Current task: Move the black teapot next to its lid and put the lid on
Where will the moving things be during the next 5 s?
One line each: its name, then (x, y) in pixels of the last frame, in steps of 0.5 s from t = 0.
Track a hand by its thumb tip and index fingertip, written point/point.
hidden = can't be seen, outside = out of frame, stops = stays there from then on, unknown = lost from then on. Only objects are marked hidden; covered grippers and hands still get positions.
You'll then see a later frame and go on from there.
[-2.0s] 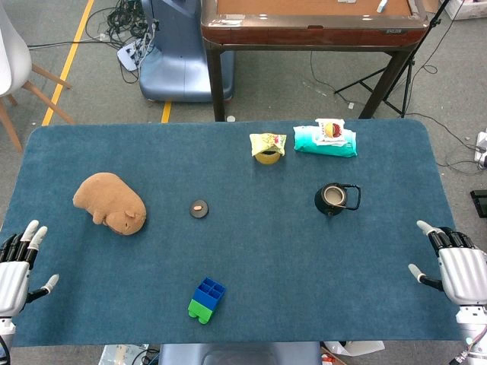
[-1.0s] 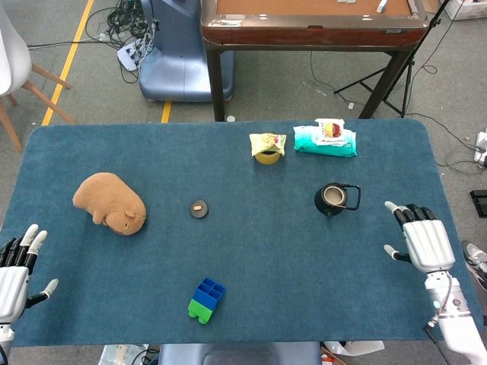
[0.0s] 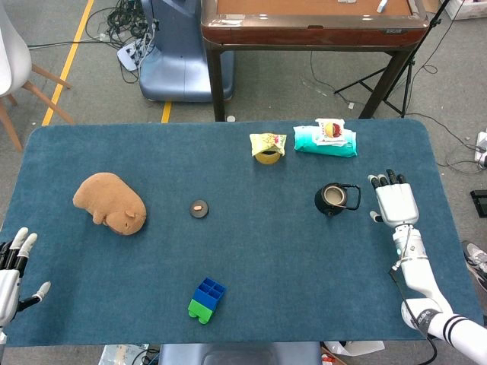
black teapot: (335, 198) (332, 197) (325, 195) (321, 194) (317, 197) (299, 201) (267, 194) (238, 191) (227, 193) stops
left robot hand: (49, 283)/(36, 235) (48, 283)/(35, 235) (49, 284)/(36, 235) (48, 285)/(35, 236) (47, 287)/(33, 238) (47, 287)/(34, 239) (43, 290)/(29, 241) (42, 290)/(27, 242) (38, 293)/(22, 245) (37, 296)/(20, 248) (35, 297)/(18, 249)
right robot hand: (371, 213)/(370, 177) (356, 207)/(351, 173) (340, 203)/(331, 170) (329, 199)/(320, 168) (321, 197)/(316, 165) (303, 193)/(298, 161) (265, 188)/(261, 155) (233, 183)/(231, 152) (222, 184)/(222, 153) (220, 185)/(221, 154) (218, 179)/(214, 148)

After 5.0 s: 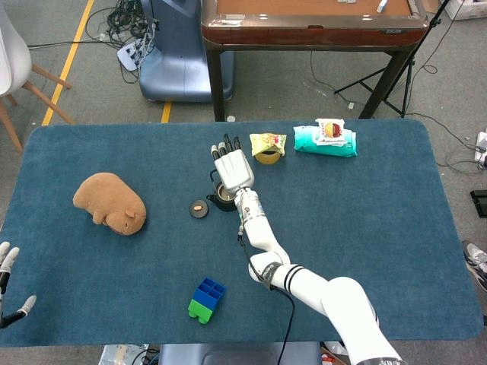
left robot hand: (35, 297)/(18, 249) (42, 284)/(30, 235) (80, 256)/(80, 207) (121, 236)/(126, 192) (163, 227)/(163, 190) (176, 222)/(191, 187) (185, 224)/(199, 190) (188, 224)/(199, 192) (192, 221)/(202, 192) (194, 221)/(204, 194) (196, 221)/(205, 195)
right robot hand: (218, 179)/(214, 148) (228, 176)/(214, 140) (298, 198)/(290, 158) (361, 218)/(362, 178) (376, 225)/(380, 186) (382, 227)/(387, 188) (387, 229)/(393, 191) (392, 231)/(399, 193) (396, 232)/(403, 195) (398, 233)/(406, 196) (401, 233)/(410, 196)

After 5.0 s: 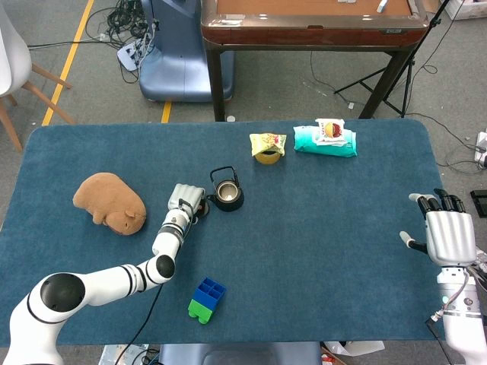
round dark teapot lid: (199, 208) (202, 208) (194, 203) (195, 200) (217, 200) (221, 193) (228, 193) stops
left robot hand: (196, 221)/(205, 195) (197, 221)/(206, 195) (190, 217)/(198, 192) (191, 215)/(199, 189) (212, 215)/(221, 187) (216, 207)/(226, 181) (223, 206)/(232, 181) (225, 206)/(234, 181) (224, 204)/(233, 179) (224, 205)/(233, 181) (221, 212)/(233, 187)
right robot hand: (401, 233)/(410, 196) (402, 233)/(411, 197) (396, 233)/(404, 197) (391, 234)/(398, 198) (394, 236)/(402, 200) (399, 237)/(408, 202) (403, 238)/(412, 203) (407, 239)/(417, 204) (409, 240)/(419, 205) (407, 240)/(417, 205) (404, 241)/(413, 206)

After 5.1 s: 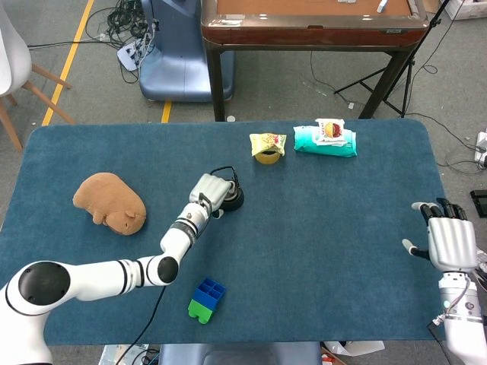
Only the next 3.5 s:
left robot hand: (221, 214)/(233, 188) (221, 215)/(231, 190) (220, 214)/(231, 188) (204, 205)/(213, 179) (135, 195)/(138, 167) (92, 221)/(84, 192) (82, 247)/(68, 217) (83, 262)/(69, 230)
right robot hand: (403, 241)/(412, 206) (404, 241)/(413, 206) (406, 241)/(415, 206) (411, 236)/(422, 201) (403, 240)/(409, 205) (401, 245)/(405, 206) (402, 257)/(404, 213) (404, 263)/(406, 219)

